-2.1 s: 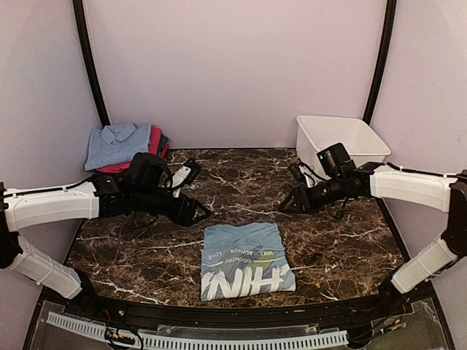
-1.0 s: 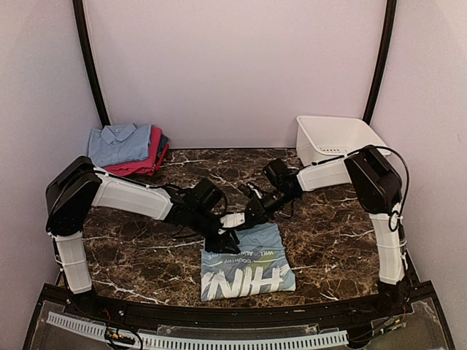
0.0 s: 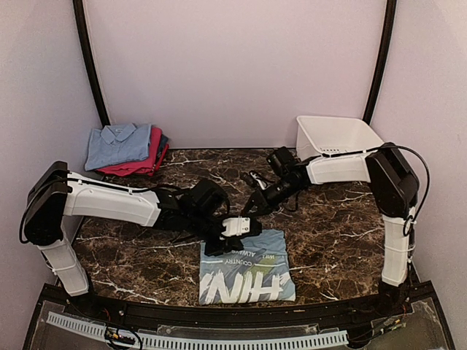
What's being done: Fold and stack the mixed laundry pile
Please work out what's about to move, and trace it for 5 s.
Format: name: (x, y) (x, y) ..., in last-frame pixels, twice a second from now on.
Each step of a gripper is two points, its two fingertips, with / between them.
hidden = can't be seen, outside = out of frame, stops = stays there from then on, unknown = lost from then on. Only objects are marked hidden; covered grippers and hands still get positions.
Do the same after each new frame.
light blue printed T-shirt: (246, 268) (246, 266) (246, 265) (246, 265) (246, 265) (246, 265) (246, 265) (248, 264) (249, 263) (249, 263) (248, 258)
robot's left gripper: (241, 248)/(241, 249) (242, 241)/(242, 242) (242, 238)/(242, 244) (230, 229)/(232, 239) (212, 237)/(215, 245) (202, 245)/(206, 253) (203, 249)/(204, 251) (204, 241)/(205, 242) (205, 242)/(208, 249) (210, 247)/(210, 248) (208, 231)/(208, 231)
robot's right gripper: (242, 217)/(244, 217) (238, 237)/(239, 237) (252, 210)/(256, 210) (275, 239)/(283, 238) (277, 243)/(284, 241) (277, 248)/(283, 246) (280, 249)/(280, 249) (283, 241)/(284, 241) (285, 241)/(285, 241) (285, 241)/(285, 241) (287, 231)/(287, 231)

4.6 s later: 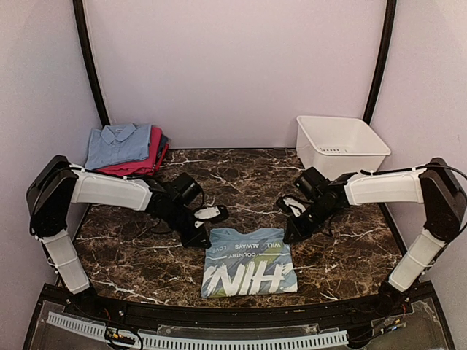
light blue printed T-shirt: (249, 263) (248, 255) (248, 254) (249, 249) (249, 249) (249, 250) (249, 252) (249, 252) (245, 248) (235, 235) (231, 227)
robot's left gripper: (209, 246)/(209, 247) (207, 226)/(207, 227) (208, 229)/(208, 230) (202, 214)/(207, 221) (178, 156)/(202, 166) (231, 269)/(247, 277) (237, 271)/(252, 270) (226, 273)/(237, 269) (236, 223)/(248, 217) (226, 219)/(238, 211) (202, 186)/(223, 185)
robot's right gripper: (285, 241)/(286, 241) (285, 225)/(286, 225) (280, 227)/(281, 227) (276, 215)/(285, 213) (281, 171)/(300, 171) (265, 250)/(278, 254) (246, 261)/(260, 268) (256, 261)/(266, 269) (254, 217)/(265, 227) (256, 210)/(266, 220) (260, 178)/(272, 185)

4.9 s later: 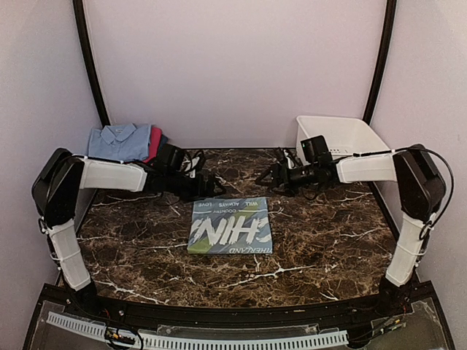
light blue printed T-shirt: (231, 227) (231, 227) (231, 227) (231, 227) (231, 227) (232, 227) (233, 226) (235, 227) (236, 227) (287, 216) (350, 202)
robot's left gripper: (206, 197)/(225, 192) (217, 220)/(238, 230) (217, 226)/(237, 238) (261, 245)/(264, 256) (266, 253)/(266, 257) (270, 247)/(270, 248) (272, 239)/(272, 239) (272, 242)/(272, 242) (271, 240)/(272, 245) (242, 219)/(254, 239) (228, 213)/(242, 232)
robot's right gripper: (256, 183)/(267, 191) (264, 190)/(276, 194) (277, 216)/(287, 221) (283, 222)/(292, 228) (283, 226)/(291, 234) (281, 226)/(289, 238) (266, 227)/(273, 242) (255, 220)/(260, 233) (253, 223)/(254, 224) (275, 218)/(276, 219) (344, 190)/(345, 190)

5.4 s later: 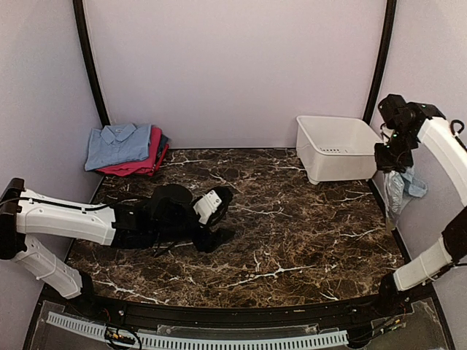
light blue printed T-shirt: (401, 191) (332, 211) (275, 227) (275, 227) (275, 227) (266, 234) (254, 244) (254, 246) (254, 246) (251, 242) (251, 241)
robot's left gripper: (219, 214)/(234, 233) (198, 197)/(216, 213) (160, 176)/(179, 179) (208, 199)/(220, 200) (251, 228)/(257, 229) (218, 229)/(225, 230) (226, 196)/(236, 198) (235, 205)/(244, 208) (237, 208)/(240, 209) (231, 203)/(232, 203) (231, 203)/(231, 203)
robot's right gripper: (383, 171)/(384, 171) (292, 219)/(293, 219) (230, 226)/(249, 219) (293, 192)/(308, 193) (292, 225)/(302, 225) (262, 258)/(273, 256) (293, 219)/(305, 217) (291, 232)/(302, 230) (294, 229)/(295, 229) (294, 220)/(298, 218) (291, 229)/(298, 228)

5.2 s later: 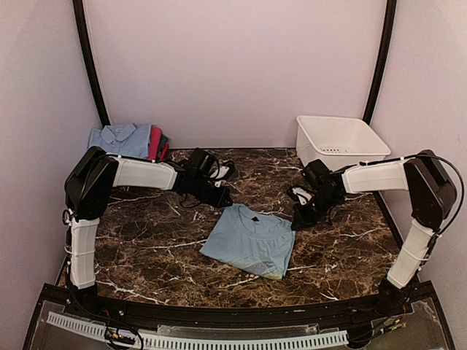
light blue printed T-shirt: (250, 241) (255, 235) (257, 228) (257, 228) (257, 228) (257, 228) (259, 227) (257, 226) (251, 225) (234, 214) (204, 175)
robot's left gripper: (230, 204)/(231, 204) (226, 203)/(226, 203) (197, 196)/(210, 196) (182, 207)/(194, 204) (180, 209)/(192, 204) (185, 212)/(196, 206) (203, 225)/(212, 216) (216, 231)/(227, 217) (223, 227)/(226, 223) (213, 205)/(214, 204) (186, 155)/(187, 155)
robot's right gripper: (292, 228)/(293, 228) (295, 217)/(296, 217) (285, 194)/(297, 190) (231, 227)/(242, 217) (213, 250)/(221, 241) (216, 251)/(219, 248) (220, 234)/(221, 234) (218, 233)/(218, 232) (212, 226)/(213, 225) (225, 216)/(247, 202) (252, 221)/(277, 207)

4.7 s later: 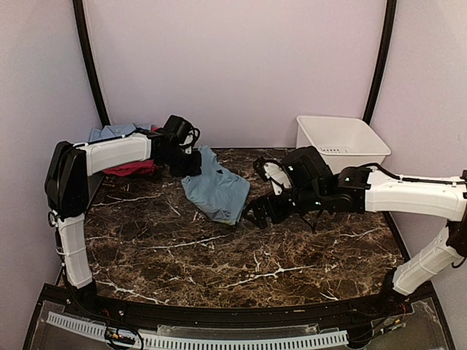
light blue printed T-shirt: (215, 189) (194, 163) (178, 151) (163, 141) (149, 134) (138, 131) (131, 133) (124, 136) stops
robot's left gripper: (199, 174)/(200, 173) (180, 145)/(182, 145) (165, 124)/(166, 125) (151, 117)/(153, 118) (140, 107)/(141, 107) (117, 118)/(118, 118) (99, 138)/(109, 137) (87, 140)/(106, 135) (83, 149)/(104, 140) (86, 147)/(104, 132) (84, 131)/(95, 119)
robot's right gripper: (243, 214)/(268, 200) (252, 222)/(277, 209) (253, 223)/(278, 210) (251, 224)/(276, 210) (244, 222)/(268, 208) (237, 220)/(261, 206) (232, 221)/(255, 207) (230, 221)/(253, 207) (229, 222)/(252, 208) stops

